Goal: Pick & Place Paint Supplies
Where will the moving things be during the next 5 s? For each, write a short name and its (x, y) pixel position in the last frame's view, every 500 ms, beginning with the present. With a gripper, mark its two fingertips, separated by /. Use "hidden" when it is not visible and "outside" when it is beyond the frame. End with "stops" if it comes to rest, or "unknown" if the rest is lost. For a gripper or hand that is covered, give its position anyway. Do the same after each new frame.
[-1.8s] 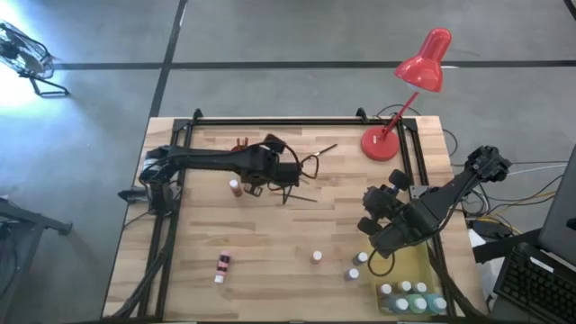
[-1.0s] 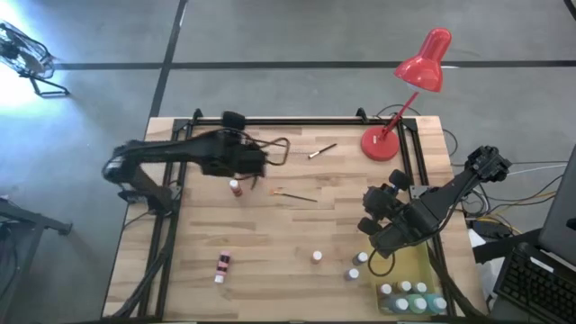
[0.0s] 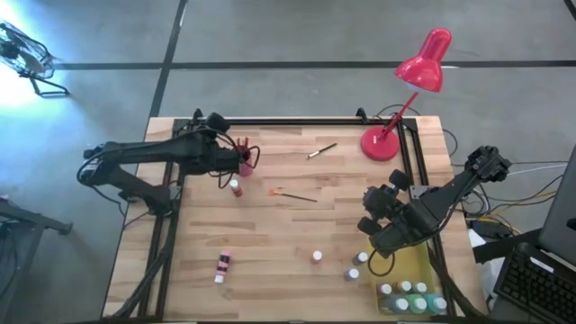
robot's left gripper: (204, 126)/(204, 126) (215, 125)/(215, 125) (227, 132)/(227, 132) (231, 139)/(231, 139) (237, 141)/(235, 141) (243, 138)/(238, 140) (235, 126)/(230, 129) (239, 126)/(238, 132) (254, 144)/(255, 150) (277, 173)/(277, 181) (260, 180)/(261, 186)

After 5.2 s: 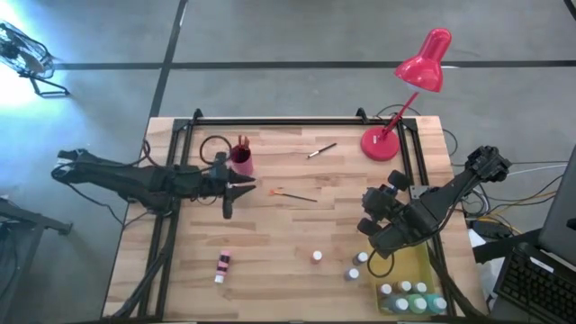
robot's left gripper: (255, 179)/(256, 186) (243, 184)/(246, 189) (238, 192)/(240, 197) (234, 194)/(236, 199) (234, 195)/(236, 201) (229, 194)/(232, 198) (226, 191)/(232, 199) (225, 186)/(232, 194) (225, 182)/(232, 190) (227, 182)/(234, 190) (230, 180)/(237, 188)

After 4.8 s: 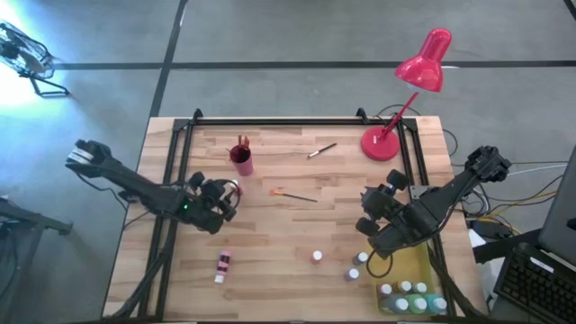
red paint bottle with white cap: (236, 188) (236, 188) (238, 189) (252, 202) (276, 219) (292, 231) (309, 228) (315, 229) stops
robot's left gripper: (228, 182)/(235, 189) (231, 179)/(239, 186) (233, 180)/(238, 184) (254, 195)/(256, 201) (279, 209)/(276, 216) (296, 224)/(292, 230) (316, 221)/(311, 227) (323, 222)/(318, 228) stops
robot's right gripper: (362, 192)/(365, 187) (362, 192)/(365, 188) (361, 193)/(365, 187) (357, 196)/(359, 192) (335, 216)/(336, 209) (320, 230)/(318, 219) (321, 235)/(318, 222) (325, 236)/(321, 223) (327, 233)/(321, 220) (323, 229)/(318, 217) (320, 229)/(316, 219)

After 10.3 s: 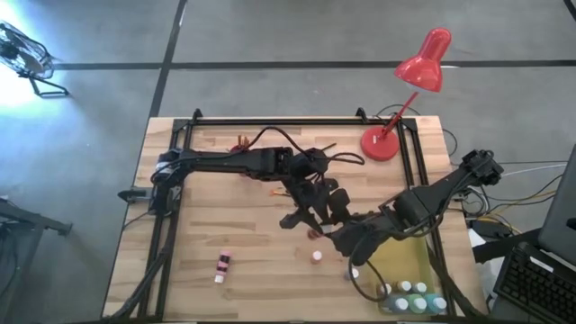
red paint bottle with white cap: (320, 231) (320, 231) (336, 232) (365, 240) (385, 256) (401, 264) (410, 263) (416, 257) (415, 257) (415, 253) (413, 244)
robot's left gripper: (329, 227)/(323, 233) (331, 225)/(323, 234) (311, 185)/(305, 206) (295, 169)/(294, 191) (288, 156)/(292, 178) (291, 147)/(296, 169) (290, 138)/(296, 159) stops
robot's right gripper: (326, 235)/(322, 226) (326, 234)/(323, 227) (338, 232)/(336, 224) (369, 241)/(369, 233) (387, 254)/(389, 246) (402, 262)/(405, 255) (413, 262)/(417, 256) (418, 256)/(422, 249) (416, 255)/(418, 249) (415, 253)/(417, 246) (412, 241)/(414, 235)

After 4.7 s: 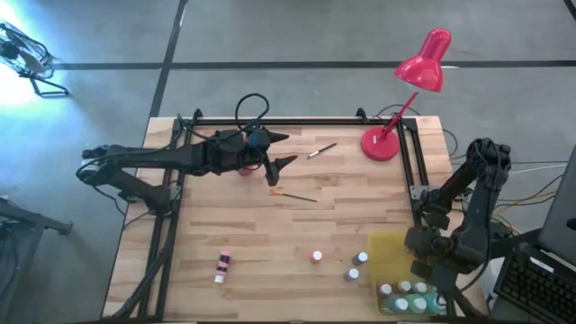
robot's left gripper: (289, 136)/(297, 155) (289, 136)/(297, 155) (289, 136)/(297, 155) (289, 136)/(297, 156) (289, 136)/(297, 156) (289, 136)/(297, 156) (289, 136)/(297, 156) (289, 136)/(297, 156) (290, 143)/(296, 163) (294, 151)/(295, 173) (311, 140)/(317, 159)
robot's right gripper: (416, 246)/(418, 239) (412, 238)/(414, 233) (413, 238)/(415, 232) (414, 242)/(418, 231) (413, 244)/(417, 232) (412, 245)/(418, 229) (402, 232)/(406, 217) (389, 221)/(393, 204) (384, 206)/(389, 192) (384, 201)/(388, 192) (384, 198)/(386, 192)

